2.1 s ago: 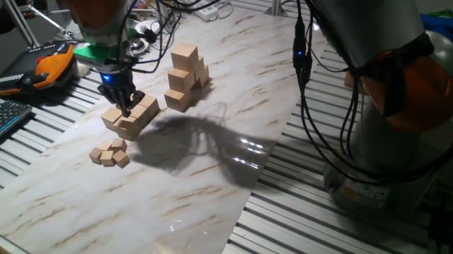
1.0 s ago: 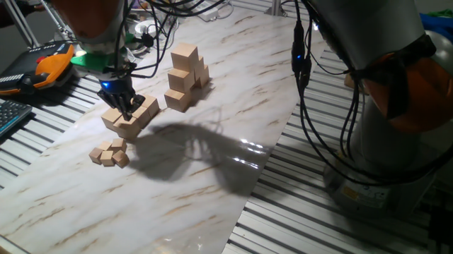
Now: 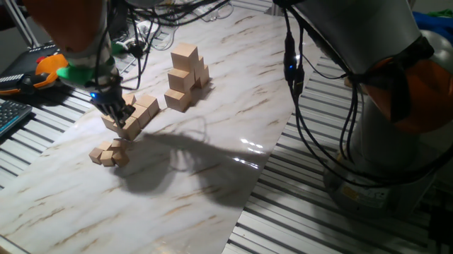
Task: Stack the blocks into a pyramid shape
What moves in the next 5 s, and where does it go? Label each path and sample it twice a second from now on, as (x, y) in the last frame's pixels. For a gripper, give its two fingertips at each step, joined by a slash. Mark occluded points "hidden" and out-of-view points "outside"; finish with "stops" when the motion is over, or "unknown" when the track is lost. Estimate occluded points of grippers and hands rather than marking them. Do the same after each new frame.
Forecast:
gripper: (121, 124)/(121, 124) (120, 128)/(120, 128) (118, 130)/(118, 130) (118, 130)/(118, 130) (118, 131)/(118, 131) (119, 130)/(119, 130) (119, 131)/(119, 131) (119, 129)/(119, 129) (119, 124)/(119, 124) (119, 112)/(119, 112) (122, 109)/(122, 109)

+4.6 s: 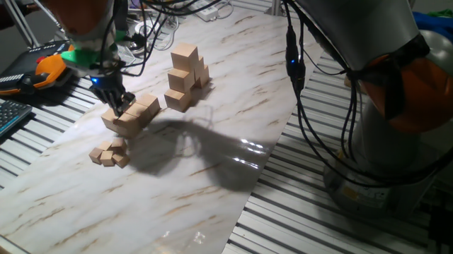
gripper: (119, 112)/(119, 112) (122, 109)/(122, 109) (122, 109)/(122, 109) (122, 109)/(122, 109) (122, 109)/(122, 109) (122, 102)/(122, 102) (121, 103)/(121, 103) (122, 103)/(122, 103) (123, 106)/(123, 106) (124, 106)/(124, 106) (127, 109)/(127, 109)

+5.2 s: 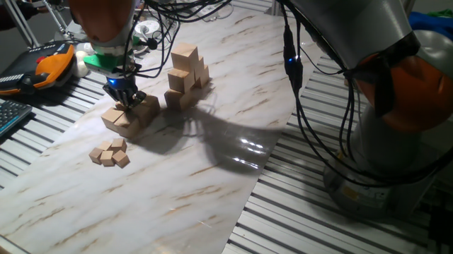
wooden cube: (142, 116) (144, 117) (147, 118) (152, 120) (156, 121) stops
gripper: (128, 109)/(128, 109) (130, 111)/(130, 111) (134, 112)/(134, 112) (140, 115)/(140, 115) (145, 115)/(145, 115) (146, 116)/(146, 116) (142, 115)/(142, 115) (136, 107)/(136, 107) (128, 102)/(128, 102) (120, 102)/(120, 102) (111, 106)/(111, 106)

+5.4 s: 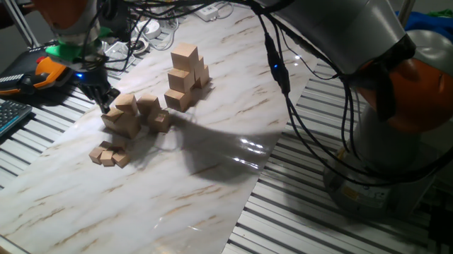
gripper: (105, 109)/(105, 109) (103, 112)/(103, 112) (103, 116)/(103, 116) (103, 119)/(103, 119) (102, 121)/(102, 121) (102, 123)/(102, 123) (103, 125)/(103, 125) (104, 125)/(104, 125) (106, 124)/(106, 124) (108, 123)/(108, 123) (110, 122)/(110, 122)

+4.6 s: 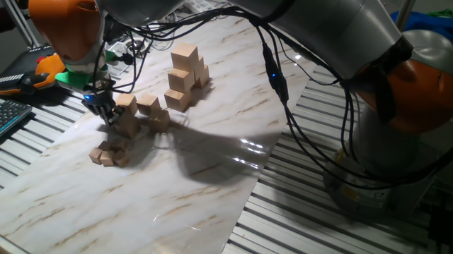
gripper: (109, 122)/(109, 122) (111, 121)/(111, 121) (111, 119)/(111, 119) (107, 122)/(107, 122) (105, 115)/(105, 115) (109, 102)/(109, 102) (119, 94)/(119, 94) (128, 87)/(128, 87) stops

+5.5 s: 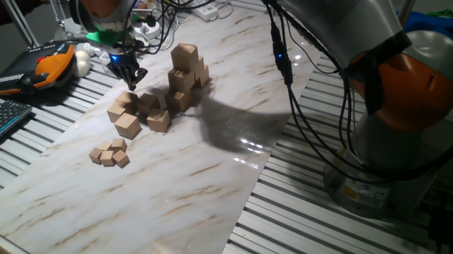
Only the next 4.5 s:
gripper: (132, 88)/(132, 88) (133, 90)/(133, 90) (135, 92)/(135, 92) (135, 94)/(135, 94) stops

